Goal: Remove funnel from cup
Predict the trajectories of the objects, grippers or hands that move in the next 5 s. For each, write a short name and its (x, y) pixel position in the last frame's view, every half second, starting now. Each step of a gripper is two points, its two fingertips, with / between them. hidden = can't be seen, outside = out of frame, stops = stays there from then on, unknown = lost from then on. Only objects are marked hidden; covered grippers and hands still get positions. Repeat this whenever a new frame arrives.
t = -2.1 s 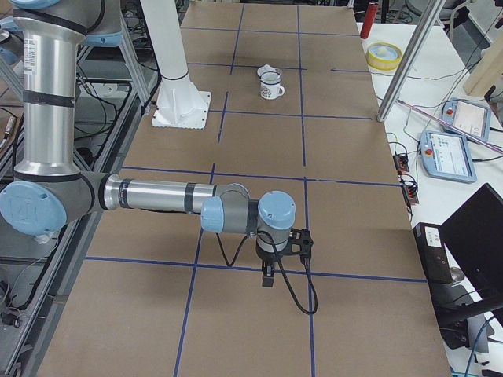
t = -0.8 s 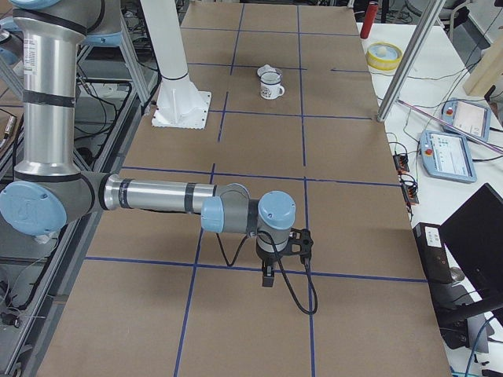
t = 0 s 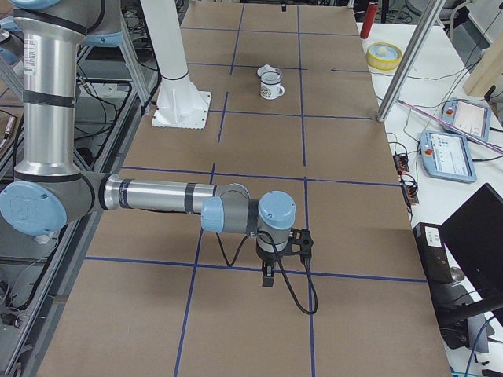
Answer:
clear glass funnel: (271, 79) (271, 79) (271, 79) (271, 79) (271, 79) (271, 79) (271, 79) (271, 79) (271, 78) (272, 77) (276, 66)
robot's left gripper: (283, 9)/(282, 15) (283, 33)/(283, 41) (282, 45)/(281, 54) (276, 60)/(275, 70) (272, 68)/(271, 77) (272, 71)/(271, 78) (271, 73)/(271, 76) (271, 73)/(271, 76) (271, 74)/(271, 74) (271, 72)/(271, 72) (272, 63)/(272, 64)

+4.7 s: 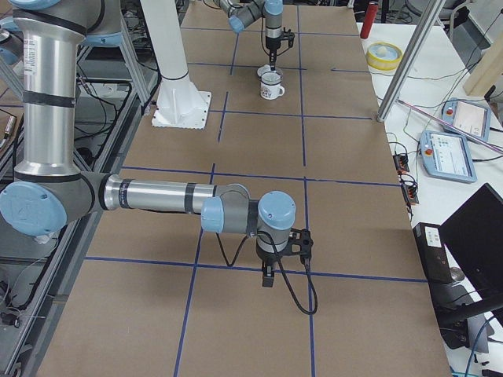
clear glass funnel: (272, 76) (277, 61) (284, 50) (296, 49) (315, 53) (329, 58) (326, 64) (323, 70) (322, 72) stops
robot's left gripper: (271, 71)/(271, 71) (274, 59)/(274, 59) (280, 45)/(280, 45) (295, 46)/(295, 46) (318, 49)/(318, 49) (326, 55)/(326, 55) (323, 61)/(324, 61) (318, 67)/(319, 67) stops

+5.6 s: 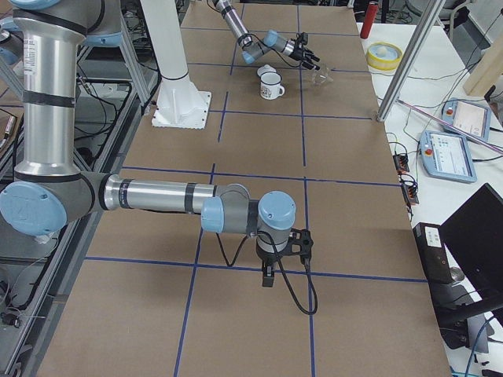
robot's left gripper: (317, 63)/(317, 71) (317, 59)/(315, 69) (307, 51)/(303, 60) (300, 43)/(295, 51) (291, 43)/(287, 51) (285, 53)/(284, 61) (280, 60)/(280, 68) (272, 66)/(273, 74) (270, 67)/(270, 74) (267, 67)/(267, 73) (266, 68)/(266, 73)

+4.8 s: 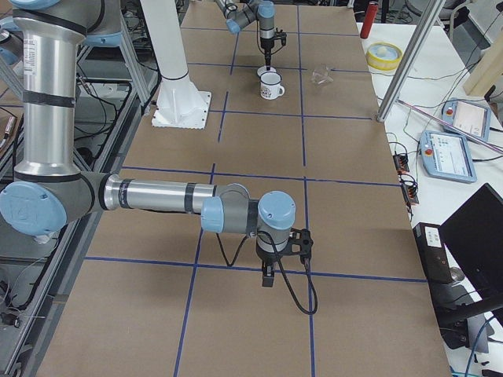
white lid with knob: (266, 71) (266, 71) (266, 71) (266, 71) (267, 71) (268, 68) (271, 55) (269, 55) (268, 61) (267, 69) (268, 73)
robot's left gripper: (266, 67)/(266, 73) (265, 68)/(265, 73) (264, 68)/(264, 73) (264, 69)/(264, 74) (264, 69)/(264, 73) (265, 68)/(265, 71) (268, 52)/(267, 56) (267, 49)/(267, 52) (263, 62)/(263, 66) (263, 68)/(263, 71) (266, 71)/(266, 75)

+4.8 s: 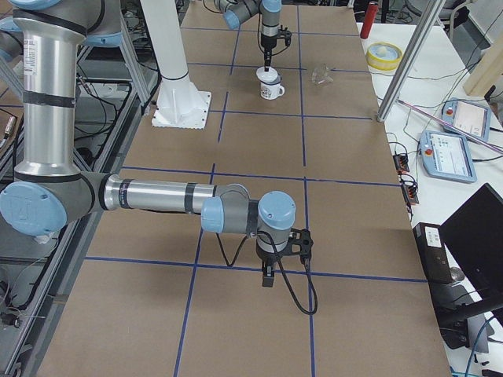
robot's left gripper: (265, 70)/(265, 74) (267, 72)/(267, 75) (267, 72)/(267, 76) (267, 72)/(267, 76) (267, 73)/(267, 77) (268, 74)/(268, 78) (268, 68)/(268, 78) (276, 59)/(274, 68) (295, 37)/(291, 45) (308, 10)/(304, 19) outside/(295, 8)

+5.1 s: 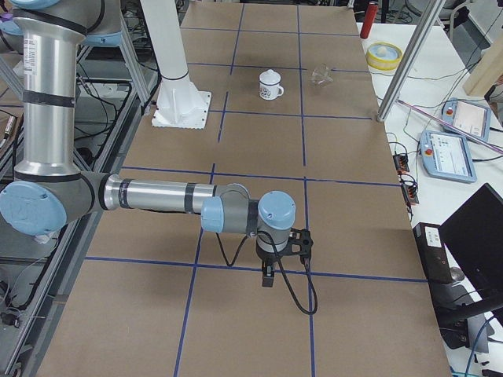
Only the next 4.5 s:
robot's left gripper: outside/(294, 7) outside/(290, 2) outside/(288, 1) outside/(285, 2) outside/(285, 1) outside stops

